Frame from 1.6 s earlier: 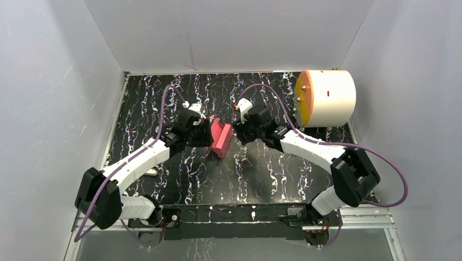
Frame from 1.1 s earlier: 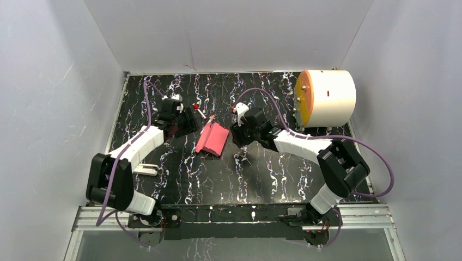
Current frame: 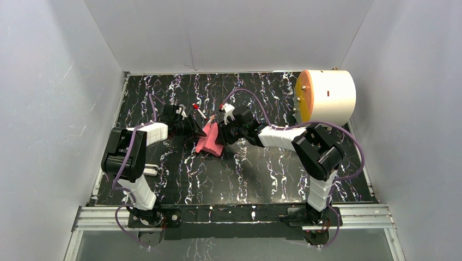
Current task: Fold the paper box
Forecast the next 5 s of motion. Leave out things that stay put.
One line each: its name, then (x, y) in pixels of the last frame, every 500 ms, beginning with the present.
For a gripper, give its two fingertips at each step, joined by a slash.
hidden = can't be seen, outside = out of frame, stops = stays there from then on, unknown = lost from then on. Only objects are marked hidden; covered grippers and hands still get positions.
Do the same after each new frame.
pink paper box: (212, 140) (215, 142) (218, 145) (221, 148) (222, 147) (222, 147) (220, 148) (218, 152) (217, 154) stops
robot's left gripper: (201, 139)/(206, 135) (205, 134)/(209, 131) (208, 140)/(214, 137) (210, 148)/(214, 148) (212, 147)/(215, 147) (213, 147)/(215, 146) (213, 149)/(215, 149) (204, 150)/(212, 147) (202, 154)/(211, 149) (208, 151)/(212, 150) (214, 145)/(216, 145)
robot's right gripper: (216, 142)/(220, 139) (214, 141)/(218, 139) (215, 142)/(219, 140) (214, 146)/(217, 144) (221, 141)/(229, 138) (224, 144)/(230, 144) (225, 147)/(230, 147) (224, 150)/(228, 150) (223, 151)/(227, 150) (222, 151)/(226, 151) (221, 154)/(226, 154)

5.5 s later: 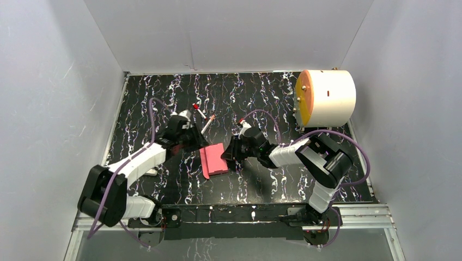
pink paper box: (214, 160) (215, 160) (215, 158) (216, 148) (221, 152) (219, 151) (218, 151) (216, 150) (215, 151) (215, 153) (216, 155)
robot's left gripper: (202, 147)/(209, 144) (198, 159)/(203, 156) (204, 157)/(205, 157) (214, 139)/(215, 139) (220, 144)/(223, 144) (218, 146)/(225, 146) (218, 147)/(225, 149) (215, 146)/(220, 147) (214, 147)/(218, 148) (215, 150)/(219, 152) (216, 152)/(219, 154)
robot's right gripper: (222, 155)/(225, 155) (222, 156)/(225, 156) (222, 156)/(225, 156) (223, 157)/(226, 157) (223, 156)/(227, 156) (222, 154)/(225, 154) (222, 152)/(223, 152) (220, 148)/(221, 148) (233, 132)/(239, 127) (232, 140)/(235, 131) (227, 138)/(228, 130)

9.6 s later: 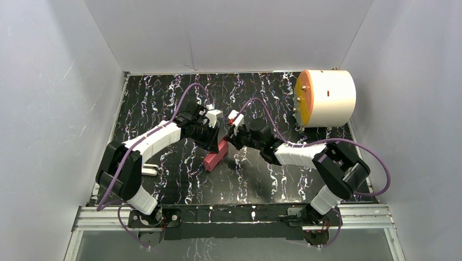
robot's left gripper: (215, 150)/(218, 152) (215, 150)/(218, 151) (204, 136)/(212, 137) (189, 151)/(198, 151) (193, 158)/(202, 159) (198, 159)/(200, 159) (198, 153)/(199, 153) (196, 146)/(200, 146) (200, 136)/(207, 137) (197, 140)/(202, 142) (196, 143)/(200, 144)

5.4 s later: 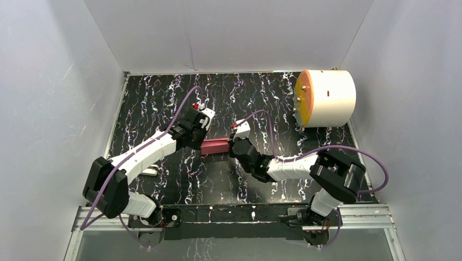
robot's right gripper: (230, 140)/(230, 140) (230, 140)/(230, 140) (228, 141)/(228, 141) (225, 149)/(231, 145) (225, 150)/(236, 135) (222, 156)/(226, 143) (223, 153)/(224, 148) stops

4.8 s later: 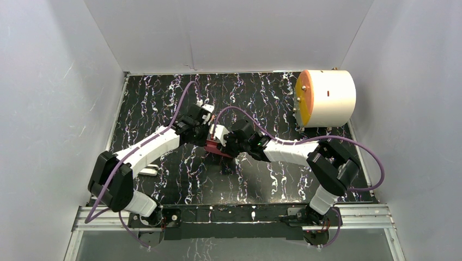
robot's left gripper: (204, 143)/(205, 143) (203, 146)/(206, 147) (194, 146)/(207, 142) (196, 143)/(205, 134) (200, 143)/(204, 138) (201, 145)/(204, 141) (202, 143)/(204, 140) stops
robot's right gripper: (221, 151)/(223, 147) (221, 151)/(222, 146) (220, 151)/(222, 146) (220, 150)/(221, 146) (220, 150)/(221, 145) (219, 150)/(221, 145) (219, 150)/(221, 145) (220, 149)/(228, 137) (226, 148)/(235, 141) (230, 158)/(235, 150) (229, 153)/(232, 148)

